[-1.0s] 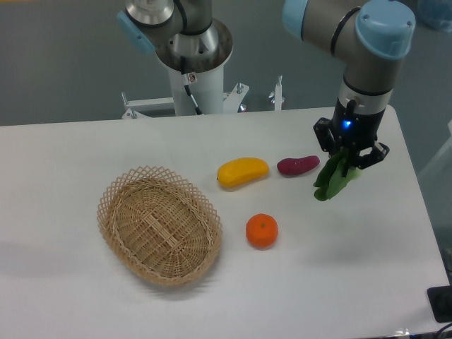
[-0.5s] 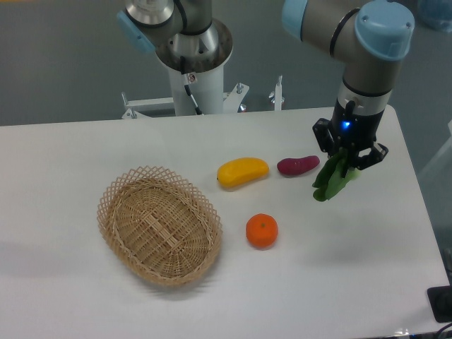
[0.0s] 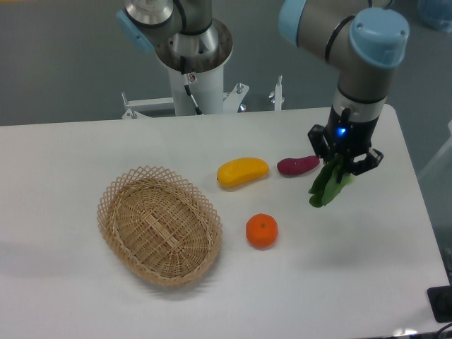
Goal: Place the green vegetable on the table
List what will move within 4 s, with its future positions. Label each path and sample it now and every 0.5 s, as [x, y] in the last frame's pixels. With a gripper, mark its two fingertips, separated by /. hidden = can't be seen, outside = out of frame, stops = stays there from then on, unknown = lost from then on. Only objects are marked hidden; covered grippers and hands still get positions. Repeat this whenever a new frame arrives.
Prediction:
green leafy bok choy: [331, 182] [319, 233] [312, 265] [309, 272] [304, 279] [304, 280] [306, 279] [308, 280] [309, 283]
gripper: [336, 186]/[324, 180] [321, 236]/[309, 231] [317, 265]/[306, 260] [318, 263]/[307, 258] [311, 267]/[297, 259] [326, 273]/[292, 254] [345, 267]/[306, 246] [363, 202]/[324, 177] [381, 168]/[345, 141]

